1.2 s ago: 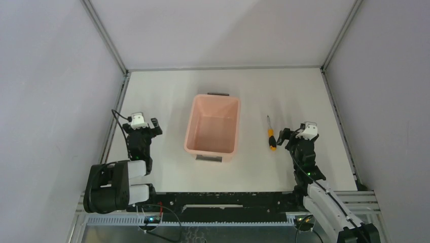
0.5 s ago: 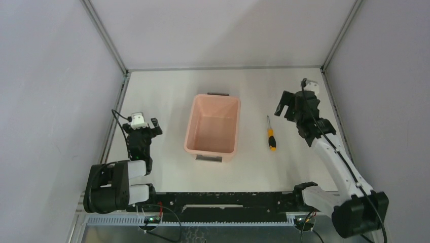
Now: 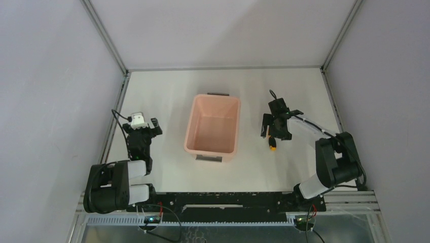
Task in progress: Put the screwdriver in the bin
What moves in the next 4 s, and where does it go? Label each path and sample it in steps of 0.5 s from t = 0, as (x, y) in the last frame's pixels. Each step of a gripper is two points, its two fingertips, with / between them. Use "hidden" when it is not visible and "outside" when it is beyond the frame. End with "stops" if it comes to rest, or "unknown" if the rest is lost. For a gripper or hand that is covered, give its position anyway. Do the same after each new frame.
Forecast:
yellow and black screwdriver: (271, 134) (273, 129) (264, 114) (236, 107) (219, 120) (220, 134) stops
right gripper: (263, 136)/(284, 139) (270, 136)/(276, 137) (260, 122)/(267, 123) (233, 116)/(240, 116) (215, 128)/(223, 128) (214, 141)/(224, 143) (208, 129)/(232, 133) (236, 113)/(265, 117) (273, 107)/(302, 113)

